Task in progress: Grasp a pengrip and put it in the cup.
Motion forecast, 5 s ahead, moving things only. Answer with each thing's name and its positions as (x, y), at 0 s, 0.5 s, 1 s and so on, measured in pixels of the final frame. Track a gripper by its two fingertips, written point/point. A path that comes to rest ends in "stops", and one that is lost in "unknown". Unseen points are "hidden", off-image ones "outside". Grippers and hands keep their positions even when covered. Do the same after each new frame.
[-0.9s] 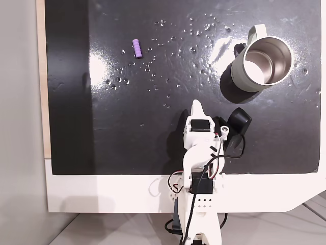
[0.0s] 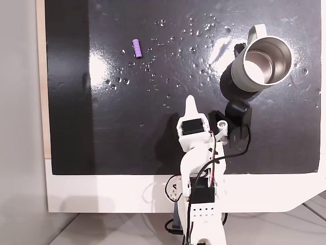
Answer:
gripper: (192, 99)/(192, 99) (186, 61)/(186, 61) (180, 27)/(180, 27) outside (130, 20)/(116, 21) (144, 47)/(124, 48) (146, 49)/(126, 50) (145, 47)/(136, 48) (150, 48)/(150, 48) (174, 19)/(174, 19) (231, 13)/(231, 13)

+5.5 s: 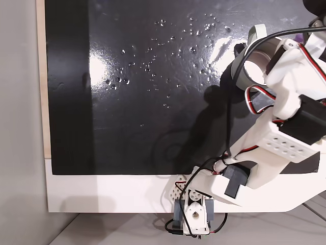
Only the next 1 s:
purple pen grip: (297, 44) hidden (253, 66)
gripper: (296, 45)/(296, 45) (286, 55)/(286, 55) (284, 57)/(250, 41)

